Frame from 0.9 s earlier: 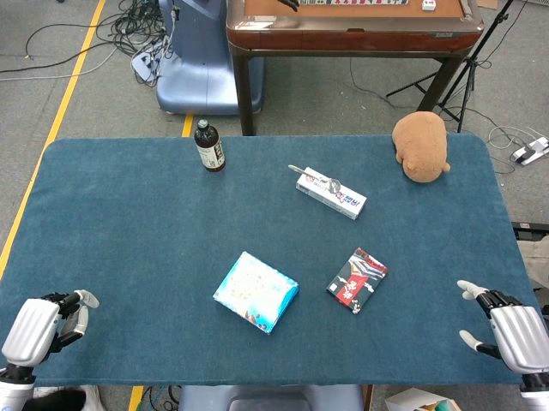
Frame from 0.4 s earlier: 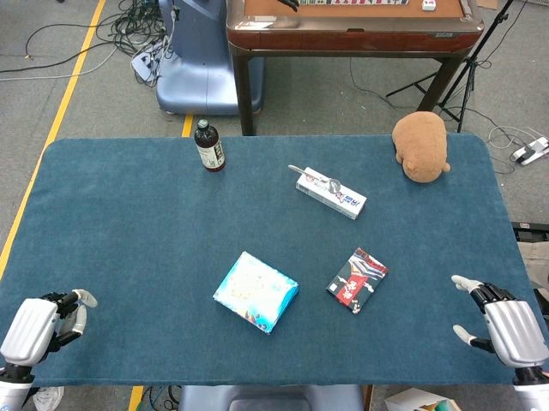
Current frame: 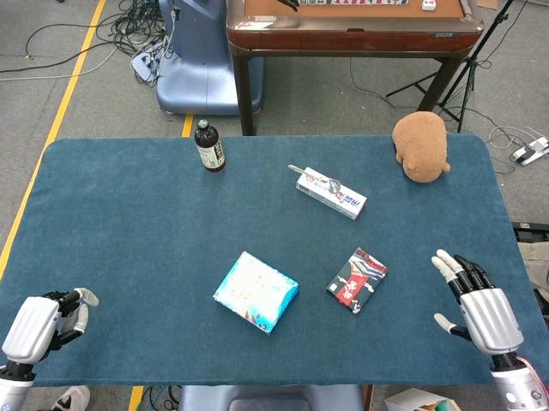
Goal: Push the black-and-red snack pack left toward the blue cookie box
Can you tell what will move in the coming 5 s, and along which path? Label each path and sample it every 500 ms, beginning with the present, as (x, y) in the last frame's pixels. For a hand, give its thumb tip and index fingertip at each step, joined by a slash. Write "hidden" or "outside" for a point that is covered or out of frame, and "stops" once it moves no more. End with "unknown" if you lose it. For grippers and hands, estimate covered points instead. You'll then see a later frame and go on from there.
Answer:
black-and-red snack pack: (358, 280) (358, 280) (358, 280) (358, 280) (358, 280) (356, 279) (348, 274) (342, 269) (341, 268) (337, 267) (327, 260)
left robot hand: (84, 307)/(97, 304) (77, 307)/(91, 304) (75, 307)/(89, 304) (75, 307)/(89, 304) (75, 307)/(88, 304) (73, 306)/(86, 303) (70, 305)/(84, 302) (66, 303)/(80, 301) stops
right robot hand: (436, 316)/(433, 259) (413, 306)/(401, 252) (402, 298)/(388, 247) (393, 297)/(377, 247) (383, 296)/(365, 247) (375, 293)/(356, 244) (366, 286)/(347, 237) (354, 275)/(336, 227) (360, 278)/(342, 230) (356, 278)/(336, 230) (345, 271)/(326, 223)

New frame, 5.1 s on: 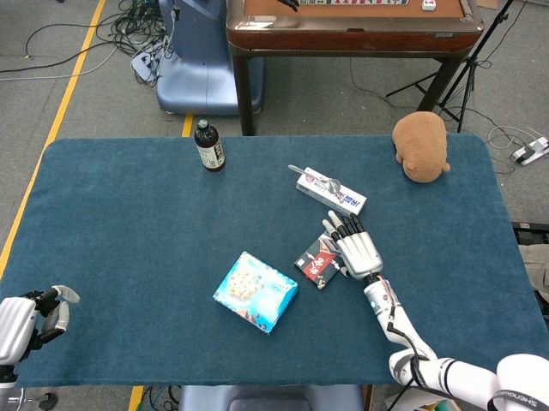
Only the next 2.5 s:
black-and-red snack pack: (325, 259) (312, 249) (303, 243) (299, 241) stops
right robot hand: (342, 270)/(323, 221) (329, 259)/(311, 212) (319, 254)/(302, 206) (319, 256)/(302, 208) (356, 272)/(338, 220) (424, 296)/(413, 239)

